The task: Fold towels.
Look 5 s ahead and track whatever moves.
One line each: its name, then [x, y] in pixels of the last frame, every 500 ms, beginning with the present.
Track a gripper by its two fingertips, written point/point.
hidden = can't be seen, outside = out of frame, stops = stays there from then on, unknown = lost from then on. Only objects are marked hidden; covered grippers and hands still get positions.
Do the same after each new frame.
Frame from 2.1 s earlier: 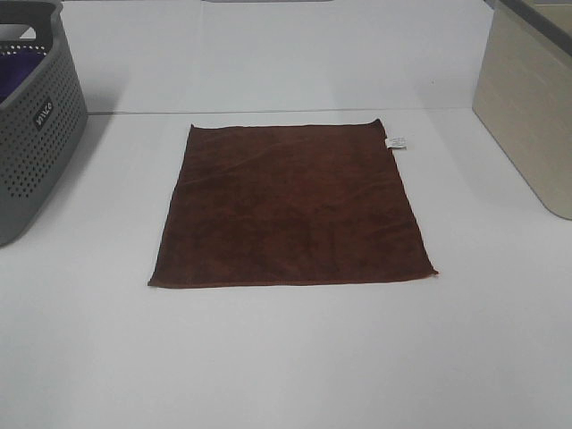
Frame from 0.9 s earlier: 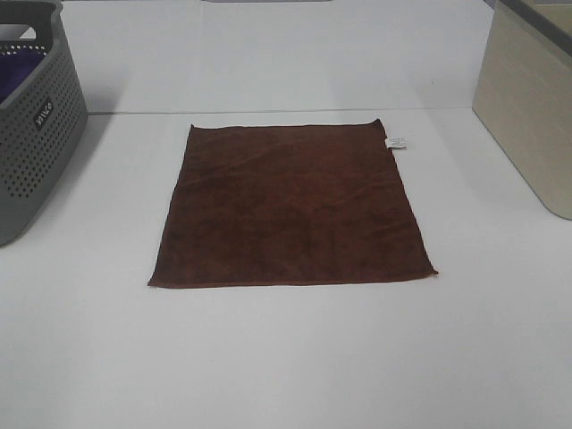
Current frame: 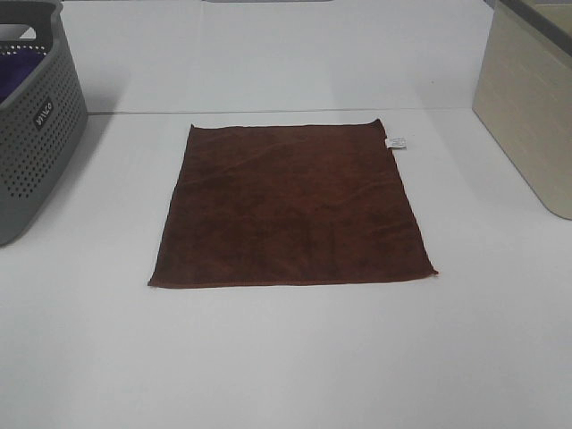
left gripper: outside outside outside outside outside outside [60, 209]/[1, 256] [99, 211]/[47, 254] [147, 214]/[103, 252] [193, 223]/[153, 256] [204, 223]/[166, 255]
right gripper: outside outside outside outside outside outside [472, 187]/[542, 206] [456, 188]/[517, 210] [438, 201]/[487, 225] [423, 216]/[464, 243] [398, 219]/[438, 245]

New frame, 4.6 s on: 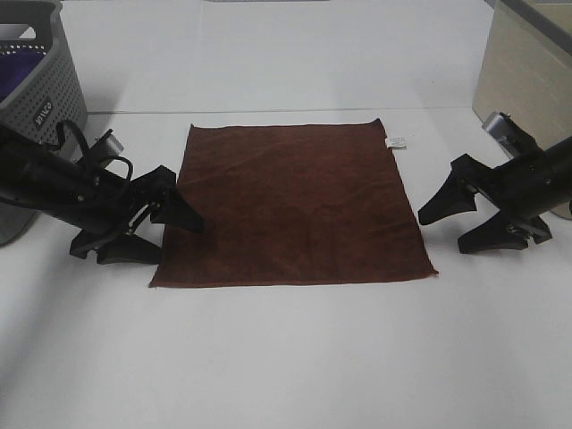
brown towel: [290, 206] [291, 206] [287, 218] [282, 231] [278, 244] [278, 241] [276, 212] [278, 207] stops
left gripper: [203, 225]/[164, 256] [205, 223]/[167, 254] [190, 254]/[163, 278] [174, 289]/[158, 303] [160, 316]/[153, 323] [157, 283]/[150, 289] [170, 182]/[162, 190] [192, 176]/[163, 191] [207, 172]/[164, 193] [206, 179]/[162, 200] [203, 186]/[163, 206]
right gripper: [419, 218]/[459, 246] [392, 219]/[433, 245] [394, 240]/[424, 259] [399, 262]/[416, 274] [403, 282]/[410, 288] [403, 263]/[410, 269] [385, 168]/[394, 175] [373, 165]/[397, 179] [368, 164]/[405, 184] [378, 169]/[428, 189] [388, 172]/[447, 193]

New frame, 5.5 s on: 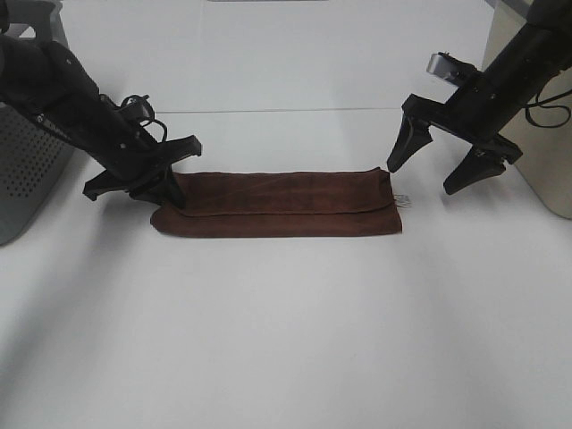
brown towel: [278, 204] [254, 204] [275, 203] [290, 201] stops
left gripper: [185, 201]/[179, 206] [173, 163]/[167, 168] [254, 149]/[247, 154] [322, 144]/[297, 159] [315, 125]/[278, 146] [253, 111]/[218, 136] [250, 117]/[215, 143] [239, 115]/[202, 136] [199, 72]/[155, 87] [155, 15]/[103, 26] outside
right gripper: [389, 167]/[446, 189] [388, 166]/[445, 189] [387, 165]/[443, 188] [386, 164]/[442, 188] [360, 144]/[409, 176] [287, 97]/[319, 146] [279, 142]/[302, 189] [308, 145]/[336, 188] [345, 127]/[383, 163] [420, 57]/[479, 84] [483, 3]/[558, 23]

